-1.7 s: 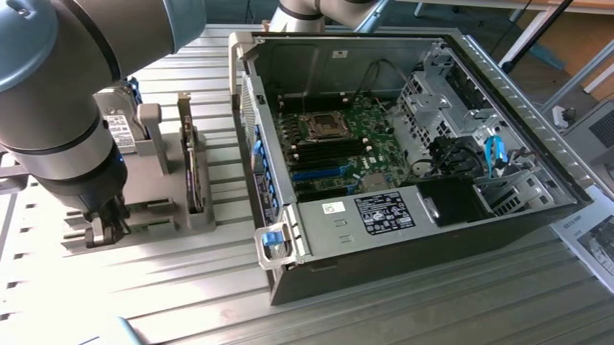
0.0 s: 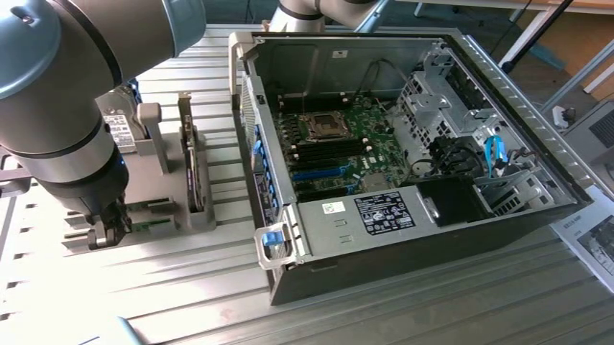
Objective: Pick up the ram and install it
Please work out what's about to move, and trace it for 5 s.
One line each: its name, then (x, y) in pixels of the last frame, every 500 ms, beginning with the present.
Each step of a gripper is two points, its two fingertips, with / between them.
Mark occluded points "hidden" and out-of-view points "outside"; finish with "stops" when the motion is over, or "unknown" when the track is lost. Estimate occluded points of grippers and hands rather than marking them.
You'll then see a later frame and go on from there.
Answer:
green RAM stick: (118, 231) (117, 230) (117, 229) (116, 229) (115, 227) (113, 225) (111, 221) (108, 217) (106, 214) (102, 209) (98, 205)
black two-finger gripper: (118, 236)/(119, 228) (117, 235)/(118, 228) (117, 234)/(118, 227) (116, 233)/(117, 226) (115, 231)/(116, 225) (113, 229)/(114, 223) (110, 225)/(111, 219) (107, 221)/(108, 215) (104, 218)/(105, 212) (100, 213)/(101, 207) (96, 209)/(97, 203)

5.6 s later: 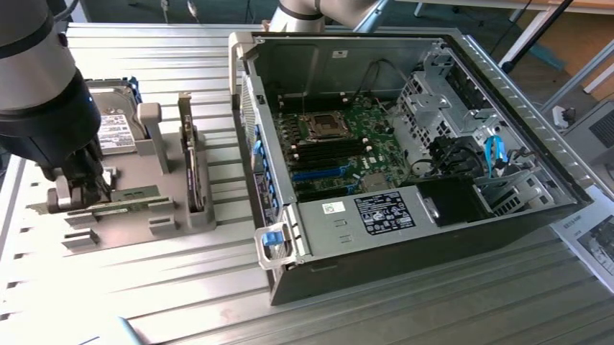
green RAM stick: (93, 199) (90, 195) (87, 191) (84, 187) (79, 181) (75, 178) (71, 173) (65, 169) (61, 162) (57, 155) (53, 148)
black two-finger gripper: (91, 203)/(92, 197) (88, 199)/(88, 193) (85, 195)/(86, 189) (81, 190)/(82, 184) (77, 184)/(78, 178) (74, 180)/(75, 174) (70, 175)/(71, 170) (66, 171)/(67, 165) (62, 164)/(63, 158) (59, 157)/(60, 151) (55, 150)/(56, 144)

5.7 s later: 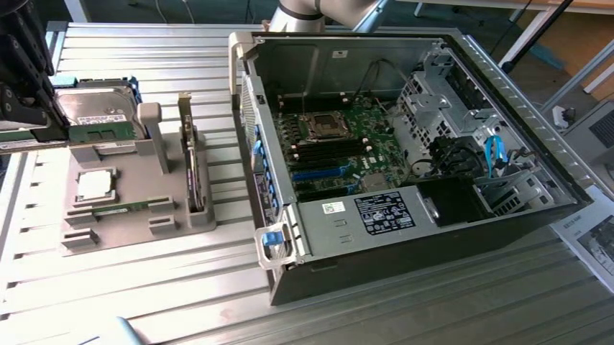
green RAM stick: (47, 138) (63, 137) (79, 135) (95, 134) (109, 132) (126, 132) (144, 131) (162, 130) (184, 128) (205, 126) (224, 124)
black two-finger gripper: (50, 140)/(51, 134) (67, 139)/(68, 133) (84, 137)/(85, 131) (102, 136)/(102, 130) (116, 134)/(117, 129) (133, 133)/(134, 127) (151, 132)/(152, 126) (169, 131)/(169, 125) (192, 129)/(192, 123) (213, 127)/(213, 121) (232, 125)/(232, 119)

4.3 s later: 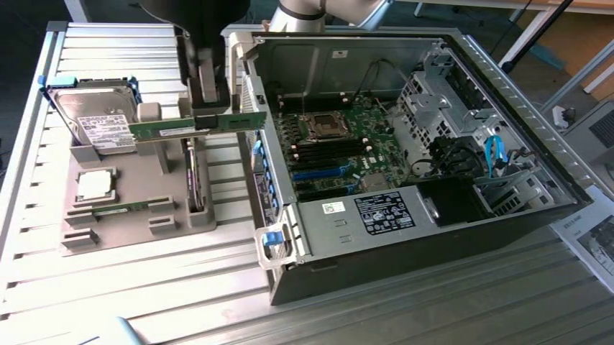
green RAM stick: (198, 127) (215, 125) (239, 123) (260, 121) (274, 120) (288, 119) (303, 118) (319, 116) (333, 115) (347, 114) (358, 114)
black two-finger gripper: (206, 127)/(206, 122) (224, 126)/(224, 120) (248, 124)/(248, 118) (268, 122)/(268, 116) (282, 121)/(282, 115) (295, 120)/(295, 114) (310, 119)/(310, 113) (326, 117)/(326, 112) (342, 117)/(342, 111) (356, 116)/(356, 110) (368, 115)/(368, 110)

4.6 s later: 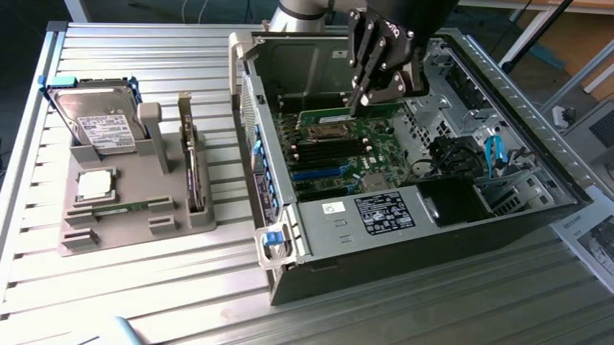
green RAM stick: (349, 114) (360, 113) (371, 113) (383, 112) (396, 111) (412, 109) (429, 107) (431, 99) (429, 91) (428, 86) (427, 84)
black two-finger gripper: (359, 116)/(359, 110) (370, 115)/(370, 110) (381, 114)/(381, 109) (392, 113)/(392, 107) (405, 112)/(405, 106) (422, 110)/(422, 105) (439, 108)/(439, 103) (440, 100)/(440, 95) (438, 92)/(438, 86) (438, 87)/(438, 81) (437, 85)/(437, 80)

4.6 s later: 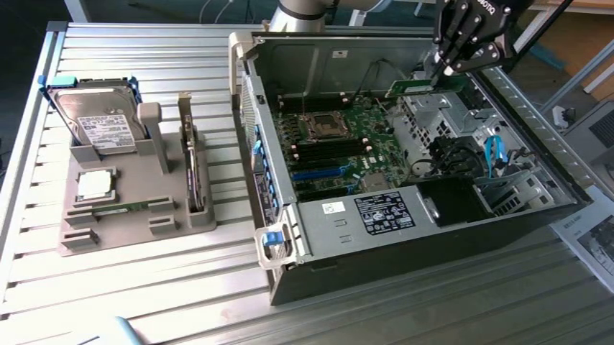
green RAM stick: (428, 85) (427, 84) (427, 83) (426, 82) (422, 84) (411, 90) (400, 96) (390, 102) (381, 107) (372, 112) (366, 116)
black two-finger gripper: (437, 86)/(437, 80) (437, 85)/(437, 79) (436, 84)/(436, 78) (436, 83)/(436, 77) (431, 85)/(431, 79) (420, 91)/(420, 85) (408, 97)/(408, 92) (397, 103)/(397, 98) (388, 108)/(388, 103) (379, 113)/(379, 108) (373, 117)/(373, 112)

